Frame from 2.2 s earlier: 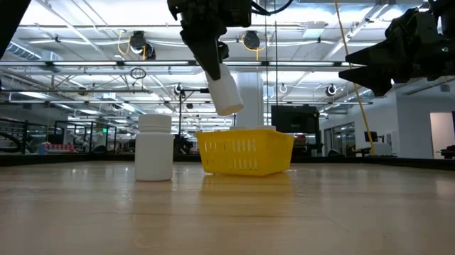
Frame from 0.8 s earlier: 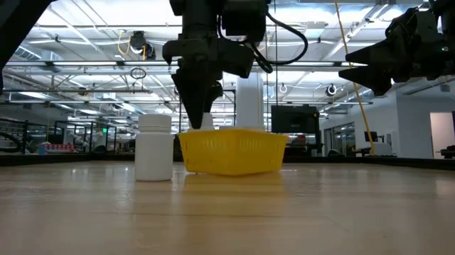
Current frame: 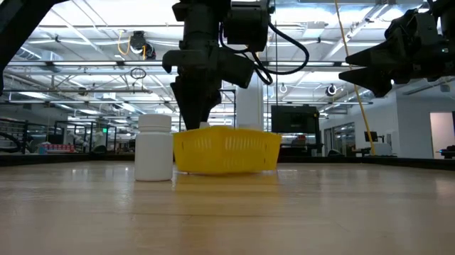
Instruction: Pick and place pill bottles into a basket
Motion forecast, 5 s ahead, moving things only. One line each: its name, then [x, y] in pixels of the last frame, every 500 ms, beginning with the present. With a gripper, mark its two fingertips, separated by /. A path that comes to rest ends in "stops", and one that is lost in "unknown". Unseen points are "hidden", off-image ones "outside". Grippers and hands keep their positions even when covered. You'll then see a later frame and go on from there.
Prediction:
robot's left gripper: [201, 139]/[196, 137] [213, 131]/[201, 129] [229, 69]/[224, 53] [203, 56]/[201, 38] [154, 63]/[147, 40] [124, 84]/[102, 51] [127, 94]/[111, 71] [111, 45]/[89, 11] outside outside outside
robot's right gripper: [347, 64]/[341, 77] [347, 64]/[341, 77] [347, 65]/[341, 78] [350, 63]/[342, 78] [351, 38]/[341, 57] [351, 36]/[341, 55] [351, 32]/[341, 52] [351, 33]/[341, 52] [350, 40]/[341, 59] [351, 43]/[341, 61] [354, 38]/[342, 57]

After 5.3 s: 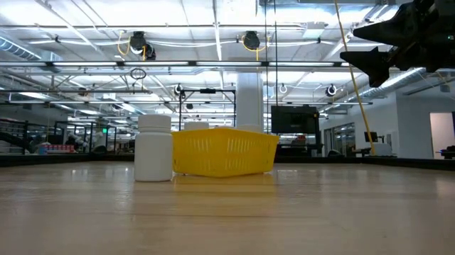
white pill bottle: hidden hidden hidden hidden hidden hidden hidden hidden hidden [6, 52] [64, 55]
robot's left gripper: outside outside outside outside outside outside outside outside outside outside [139, 19]/[139, 10]

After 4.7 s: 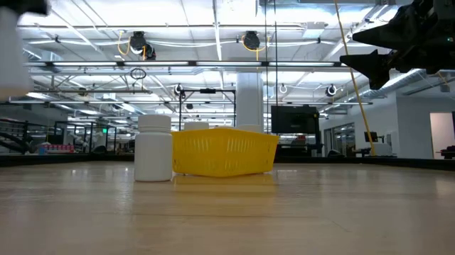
white pill bottle: [197, 147] [197, 147] [197, 147] [197, 147] [196, 147] [191, 146] [187, 145] [186, 146] [184, 146] [180, 146] [179, 146]
white pill bottle: [6, 52] [103, 56] [201, 59] [212, 80] [220, 99] [216, 117] [213, 132] [211, 135] [207, 139] [201, 145] [202, 147]
yellow plastic basket: [223, 152] [223, 152] [223, 152] [223, 152] [223, 152] [222, 152] [221, 152] [219, 152] [217, 152] [212, 152] [211, 152]
white pill bottle: [249, 149] [249, 149] [249, 149] [249, 149] [249, 149] [248, 149] [247, 149] [245, 149] [242, 149] [237, 148] [235, 148]
robot's left gripper: [2, 52]/outside [173, 32]/[173, 24] [201, 55]/[200, 50] [217, 76]/[214, 73] [216, 93]/[211, 89] [222, 103]/[217, 99] [213, 126]/[208, 124] [213, 127]/[209, 124] [211, 127]/[207, 125] [202, 136]/[197, 134] [202, 139]/[197, 137]

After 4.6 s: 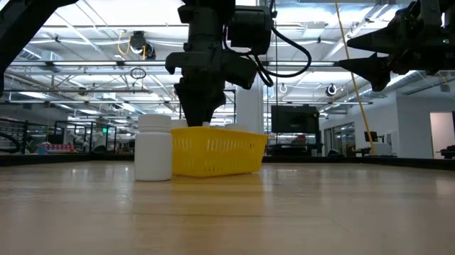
robot's left gripper: [202, 138]/[197, 136] [206, 139]/[198, 137] [217, 130]/[208, 128] [223, 41]/[221, 20] [165, 30]/[167, 11] [133, 53]/[131, 30] [154, 54]/[142, 23] [165, 43]/[162, 17] [149, 76]/[140, 39] [162, 108]/[155, 95] [163, 122]/[151, 107]
robot's right gripper: [348, 48]/[341, 65] [348, 48]/[341, 65] [348, 48]/[341, 65] [348, 49]/[341, 66] [348, 42]/[341, 60] [349, 34]/[341, 53] [346, 39]/[340, 58] [344, 48]/[339, 65] stops

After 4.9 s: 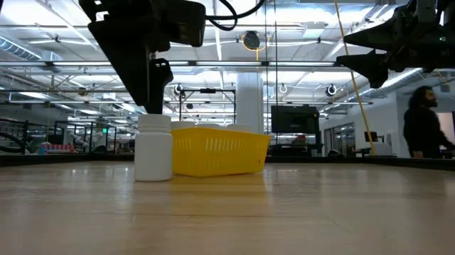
white pill bottle: [154, 148] [154, 148] [154, 148] [154, 148] [153, 148] [153, 148] [153, 147] [158, 127] [183, 50] [203, 35] [211, 86]
robot's left gripper: [163, 122]/[150, 108] [168, 118]/[154, 97] [168, 122]/[153, 102] [168, 131]/[157, 116] [167, 137]/[152, 123] [170, 147]/[154, 137] [161, 146]/[152, 140] [165, 131]/[156, 125] [188, 47]/[184, 33] [206, 39]/[203, 30] [218, 89]/[213, 83]

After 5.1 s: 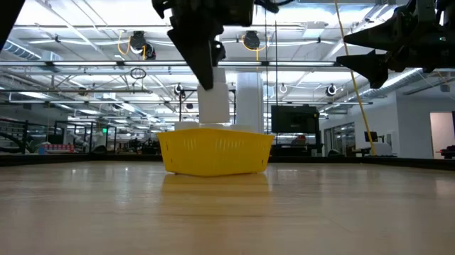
white pill bottle: [187, 147] [183, 147] [179, 147] [174, 147] stops
white pill bottle: [213, 96] [205, 112] [198, 127] [196, 142] [192, 144] stops
yellow plastic basket: [215, 152] [213, 152] [211, 152] [209, 152] [206, 152] stops
robot's left gripper: [216, 93]/[212, 88] [208, 101]/[203, 96] [204, 121]/[198, 116] [199, 140]/[193, 136] [202, 138]/[191, 127] [232, 102]/[227, 78] [214, 21]/outside [138, 26]/[123, 3] [112, 46]/[99, 27] [111, 68]/[100, 51] [110, 72]/[101, 55]
robot's right gripper: [345, 44]/[339, 61] [345, 44]/[339, 62] [345, 44]/[339, 62] [345, 44]/[339, 62] [345, 45]/[339, 62] [345, 45]/[339, 63] [351, 26]/[340, 47] outside outside/[364, 4] outside/[365, 5] outside/[367, 5]

